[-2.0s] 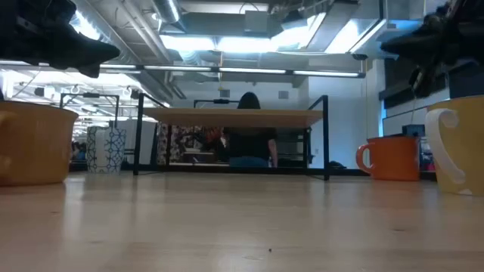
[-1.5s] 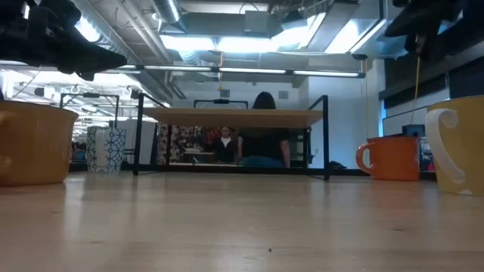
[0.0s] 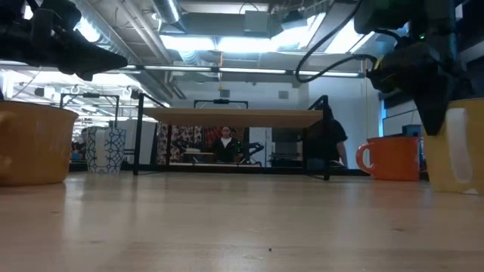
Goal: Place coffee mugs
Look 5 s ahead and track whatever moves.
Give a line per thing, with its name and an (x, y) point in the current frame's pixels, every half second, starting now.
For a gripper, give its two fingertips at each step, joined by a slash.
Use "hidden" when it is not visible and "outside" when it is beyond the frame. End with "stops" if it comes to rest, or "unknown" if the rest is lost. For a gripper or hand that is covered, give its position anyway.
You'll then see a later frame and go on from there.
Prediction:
yellow mug with white handle: (464, 146) (404, 111) (343, 77) (295, 55) (298, 83) (296, 92) (291, 94) stops
robot's left gripper: (127, 62)/(126, 62) (127, 63)/(126, 62) (128, 65)/(127, 64) (128, 66)/(127, 65) (128, 66)/(127, 65) (128, 66)/(127, 65) (128, 66)/(127, 65) (128, 66)/(127, 65) (128, 61)/(128, 60) (132, 2)/outside (115, 49)/(113, 37)
robot's right gripper: (430, 136)/(436, 138) (399, 108)/(399, 109) (303, 19)/(304, 19) (285, 50)/(285, 50) (289, 80)/(289, 80) (286, 87)/(286, 87) (283, 87)/(285, 87) (279, 86)/(285, 87) (271, 64)/(277, 66) outside/(261, 1) (259, 3)/(261, 12)

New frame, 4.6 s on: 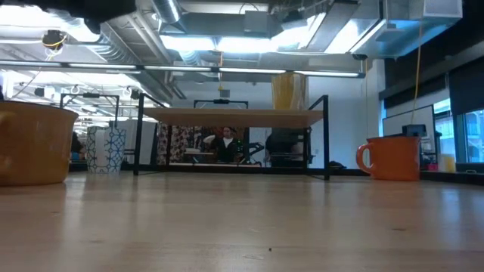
wide amber mug: (27, 144) (27, 144) (27, 144) (27, 144) (42, 135) (114, 94) (187, 54) (212, 60) (226, 78) (239, 94) (245, 96)
robot's left gripper: (139, 11)/(137, 6) (102, 56)/(100, 44) (59, 105)/(51, 99) (51, 135)/(43, 132) (48, 135)/(47, 135) (132, 54)/(131, 53) (186, 44)/(187, 43) (218, 76)/(218, 75) (225, 88)/(225, 88) (228, 90)/(230, 89) (233, 88)/(235, 87)
robot's right gripper: outside (263, 11)/(265, 20) (301, 53)/(302, 61) (318, 71)/(317, 78) (327, 85)/(324, 89) (329, 64)/(327, 69) (333, 47)/(332, 52) (338, 59)/(339, 63) (347, 77)/(349, 80) stops

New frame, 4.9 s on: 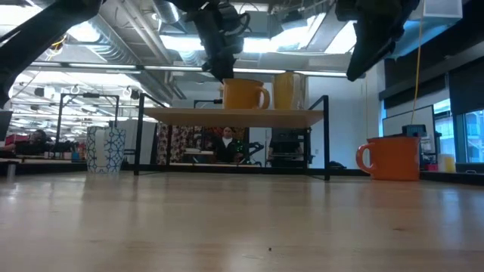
robot's left gripper: (231, 89)/(234, 88) (236, 87)/(238, 86) (235, 92)/(238, 91) (243, 71)/(245, 70) (256, 72)/(258, 71) (253, 81)/(255, 80) (253, 86)/(253, 85) (251, 82)/(251, 82) (249, 82)/(248, 83) stops

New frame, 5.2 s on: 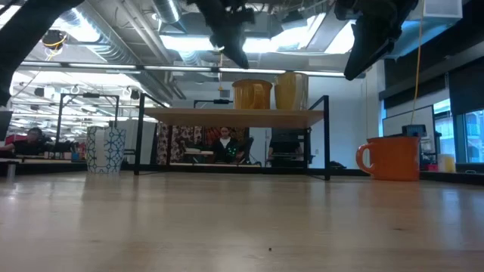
red-orange mug: (392, 159) (392, 159) (392, 159) (392, 159) (392, 159) (397, 152) (390, 128) (380, 100) (277, 136) (250, 150) (250, 150)
robot's left gripper: (249, 68)/(248, 68) (216, 28)/(217, 25) (190, 31)/(191, 27) (174, 43)/(175, 38) (175, 42)/(176, 37) (175, 42)/(176, 37) (174, 42)/(175, 37) (175, 40)/(174, 35) (177, 34)/(176, 27) (188, 32)/(189, 27) (182, 34)/(185, 23)
robot's right gripper: (345, 78)/(347, 80) (354, 64)/(358, 65) (380, 112)/(386, 114) (381, 134)/(386, 135) (383, 146)/(387, 146) (389, 141)/(389, 141) (394, 101)/(394, 101) (394, 66)/(394, 66) (297, 108)/(297, 108) (265, 127)/(263, 127) (290, 78)/(281, 84)

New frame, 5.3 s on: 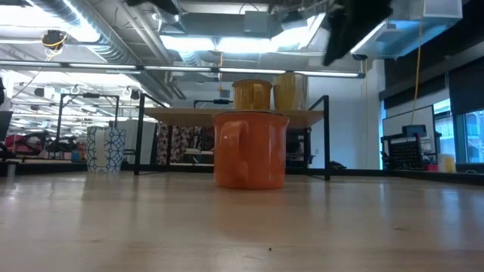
red-orange mug: (250, 150) (250, 150) (250, 150) (249, 150) (248, 149) (247, 149) (243, 58) (206, 44) (207, 78) (210, 87) (213, 95)
robot's left gripper: (178, 14)/outside (191, 46)/(211, 31) (220, 103)/(245, 96) (225, 123)/(249, 121) (219, 149)/(241, 148) (226, 143)/(236, 142) (223, 45)/(232, 41) (196, 36)/(203, 35) (202, 70)/(208, 70) (205, 91)/(211, 90) (206, 90)/(215, 89)
robot's right gripper: (335, 59)/(324, 66) (351, 54)/(342, 61) (353, 56)/(342, 62) (354, 55)/(343, 62) (356, 54)/(344, 61) (356, 53)/(344, 61) (356, 53)/(344, 61) (355, 52)/(344, 61) (353, 54)/(343, 62) stops

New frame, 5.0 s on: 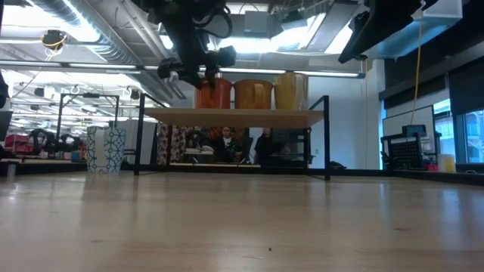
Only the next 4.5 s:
robot's left gripper: (206, 90)/(215, 89) (204, 78)/(216, 75) (212, 10)/outside outside outside outside stops
robot's right gripper: (350, 56)/(341, 62) (350, 55)/(341, 62) (351, 37)/(342, 53) outside outside outside outside outside outside outside

